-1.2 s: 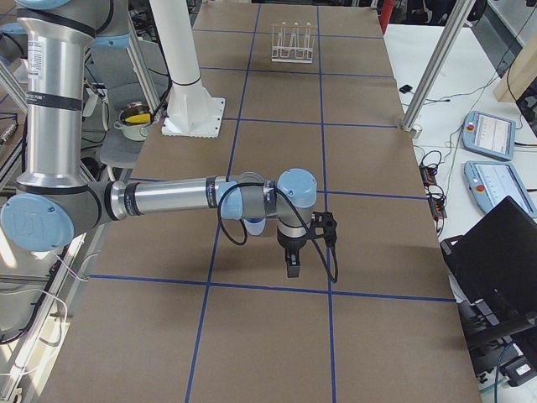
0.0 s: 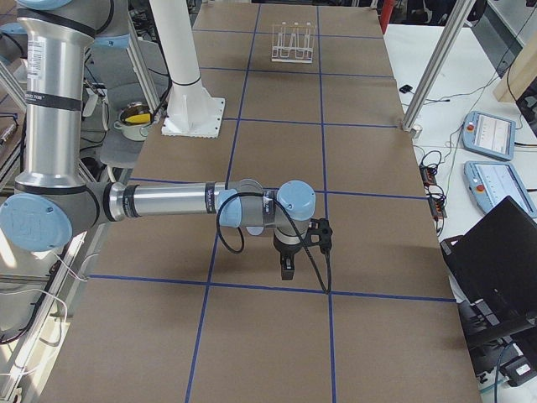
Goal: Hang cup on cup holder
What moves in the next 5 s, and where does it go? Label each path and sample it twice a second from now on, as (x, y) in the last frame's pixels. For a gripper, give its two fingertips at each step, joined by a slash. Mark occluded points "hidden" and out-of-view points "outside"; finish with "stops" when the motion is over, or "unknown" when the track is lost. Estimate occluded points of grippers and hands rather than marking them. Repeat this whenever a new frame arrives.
light blue cup: (254, 222) (254, 222) (254, 222) (254, 222) (254, 222) (254, 222) (254, 220) (255, 217) (255, 214) (259, 206) (265, 194)
robot's right gripper: (284, 245)/(285, 273) (283, 234)/(285, 262) (275, 224)/(279, 251) (261, 221)/(264, 247) (258, 218)/(263, 242) (256, 211)/(260, 234) (254, 212)/(258, 234) (255, 218)/(258, 237) (256, 224)/(257, 227) (260, 213)/(260, 214) (273, 192)/(273, 194)

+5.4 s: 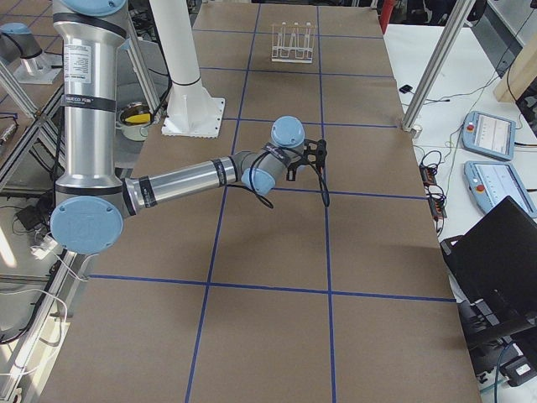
light blue cup: hidden hidden hidden hidden hidden hidden (284, 41) (282, 38) (279, 33) (277, 30) (276, 28)
robot's left gripper: (308, 5)/(307, 6) (315, 15)/(316, 14) (315, 28)/(314, 25) (305, 42)/(309, 31) (296, 46)/(304, 34) (291, 47)/(299, 32) (285, 43)/(294, 26) (280, 41)/(290, 22) (277, 33)/(288, 12) (277, 30)/(289, 9) (273, 33)/(286, 12)
robot's right gripper: (293, 169)/(293, 170) (305, 129)/(305, 130) (301, 102)/(301, 103) (292, 85)/(292, 86) (285, 68)/(284, 69) (282, 56)/(282, 57) (279, 51)/(279, 52) (277, 47)/(276, 48) (273, 43)/(272, 44) (271, 39)/(271, 40) (270, 37)/(269, 38)

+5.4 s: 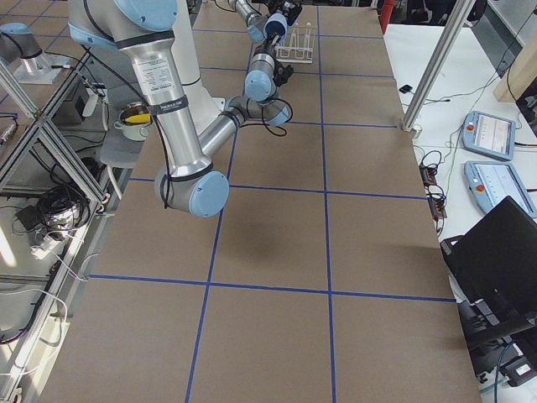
light blue cup: (275, 27) (275, 26) (274, 25) (275, 23) (278, 21) (300, 24) (316, 25) (319, 21) (321, 18) (316, 22) (311, 26)
robot's left gripper: (271, 33)/(283, 13) (269, 33)/(282, 13) (269, 30)/(278, 15) (268, 28)/(277, 13) (272, 26)/(280, 9) (295, 30)/(299, 16) (317, 22)/(320, 15) (326, 17)/(328, 17) (320, 10)/(320, 15) (311, 15)/(311, 21) (309, 18)/(309, 24)
robot's right gripper: (270, 36)/(269, 37) (269, 35)/(269, 36) (269, 34)/(268, 36) (275, 29)/(264, 43) (284, 33)/(273, 55) (300, 61)/(293, 86) (316, 105)/(314, 132) (328, 149)/(333, 175) (322, 187)/(331, 211) (313, 198)/(323, 222) (311, 197)/(321, 221)

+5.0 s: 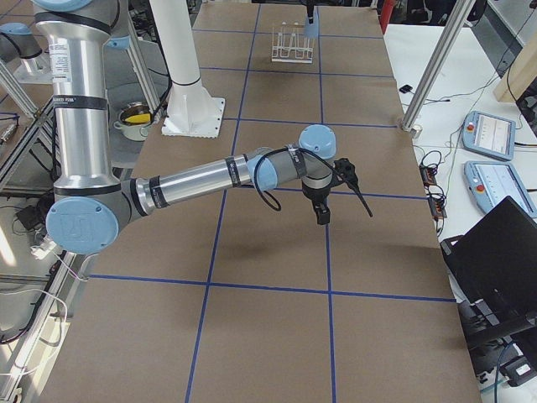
light blue cup: (311, 26) (309, 30) (307, 34) (305, 39) (304, 46) stops
robot's left gripper: (309, 18)/(309, 24) (307, 22)/(306, 29) (305, 26)/(304, 33) (304, 29)/(303, 36) (304, 26)/(302, 35) (309, 13)/(307, 22) outside outside outside stops
robot's right gripper: (311, 197)/(321, 221) (311, 197)/(320, 221) (311, 197)/(320, 221) (311, 196)/(320, 220) (311, 194)/(320, 218) (312, 195)/(321, 219) (311, 201)/(319, 227) (303, 214)/(311, 241) (299, 221)/(307, 247) stops

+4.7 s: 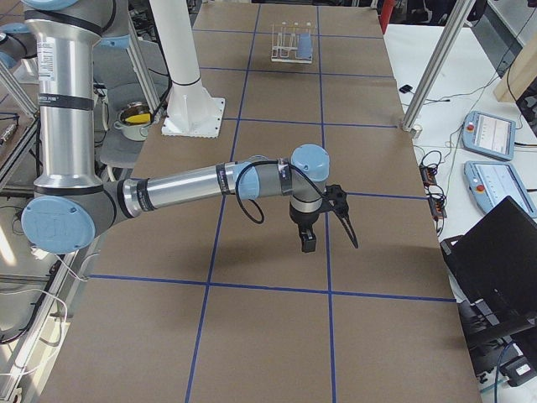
robot's right gripper: (298, 223)/(306, 249) (297, 223)/(304, 249) (291, 235)/(296, 262) (291, 240)/(296, 267) (287, 242)/(292, 269) (287, 243)/(291, 271) (287, 244)/(291, 272) (286, 245)/(290, 273) (287, 242)/(291, 270) (288, 241)/(292, 268) (294, 237)/(298, 264)

